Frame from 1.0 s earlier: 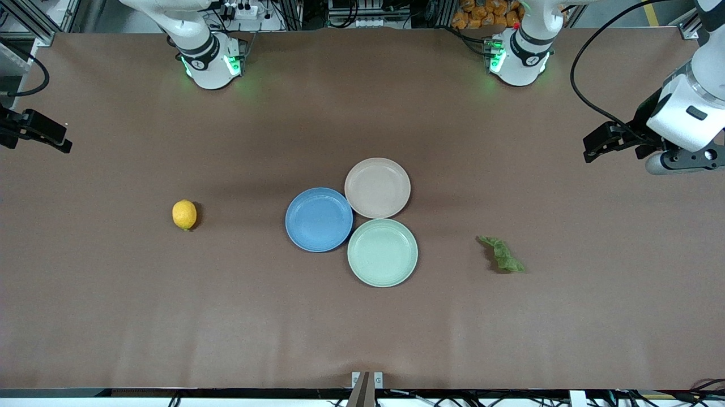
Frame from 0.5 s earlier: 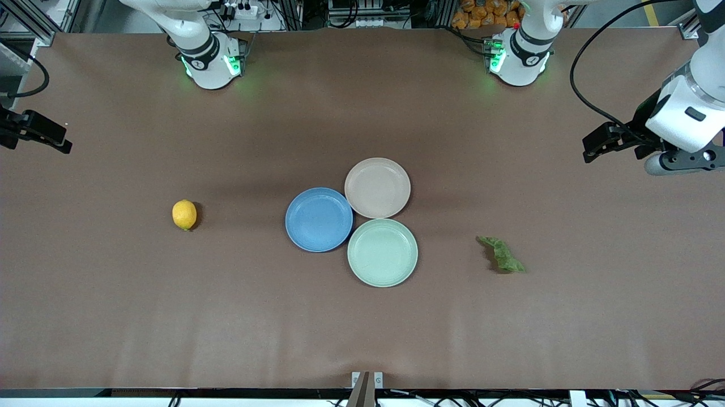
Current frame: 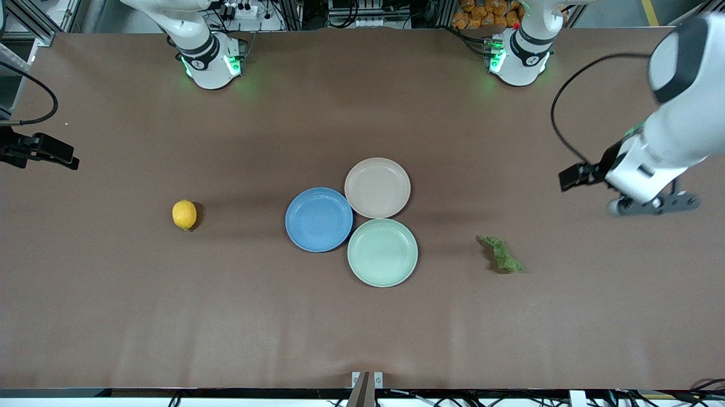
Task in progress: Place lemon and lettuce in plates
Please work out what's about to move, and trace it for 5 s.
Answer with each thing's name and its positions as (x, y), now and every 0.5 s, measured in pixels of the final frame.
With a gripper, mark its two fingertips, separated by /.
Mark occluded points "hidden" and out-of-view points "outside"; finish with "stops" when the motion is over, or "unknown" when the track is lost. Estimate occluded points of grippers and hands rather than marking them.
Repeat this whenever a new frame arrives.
yellow lemon: (185, 215) (185, 215) (185, 215) (185, 215) (185, 215) (185, 215) (185, 215) (200, 215) (243, 221) (301, 221) (315, 220)
green lettuce leaf: (502, 254) (502, 254) (502, 254) (502, 254) (502, 254) (497, 261) (457, 244) (418, 223) hidden hidden (384, 192)
robot's left gripper: (563, 188)/(605, 185) (513, 233)/(546, 231) (499, 246)/(529, 246) (498, 249)/(523, 249) (502, 251)/(510, 251) (491, 258)/(492, 258) (445, 235)/(446, 235) (404, 211)/(405, 211) (381, 193)/(383, 191) (374, 197)/(391, 187) (406, 221)/(435, 208)
robot's right gripper: (28, 164)/(76, 165) (49, 171)/(92, 172) (109, 208)/(141, 210) (145, 219)/(174, 219) (159, 222)/(186, 221) (166, 220)/(193, 219) (175, 216)/(195, 215) (187, 217)/(204, 215) (240, 222)/(258, 223) (296, 220)/(313, 224) (305, 217)/(325, 223)

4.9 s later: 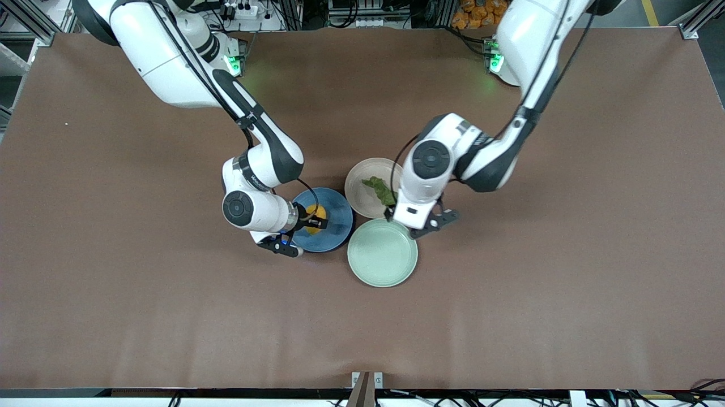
robot's left gripper: (395, 217)/(423, 204) (452, 223)/(486, 212) (508, 208)/(547, 197) (550, 194)/(592, 182) (572, 177)/(616, 167) (591, 166)/(635, 158) (596, 165)/(641, 156) (586, 159)/(631, 152) (589, 152)/(635, 146) stops
robot's right gripper: (307, 217)/(324, 222) (288, 226)/(314, 235) (177, 233)/(209, 241) (70, 201)/(109, 211) (25, 161)/(71, 173) (25, 164)/(71, 176) (24, 164)/(69, 177) (31, 142)/(79, 151) (42, 139)/(89, 144) stops

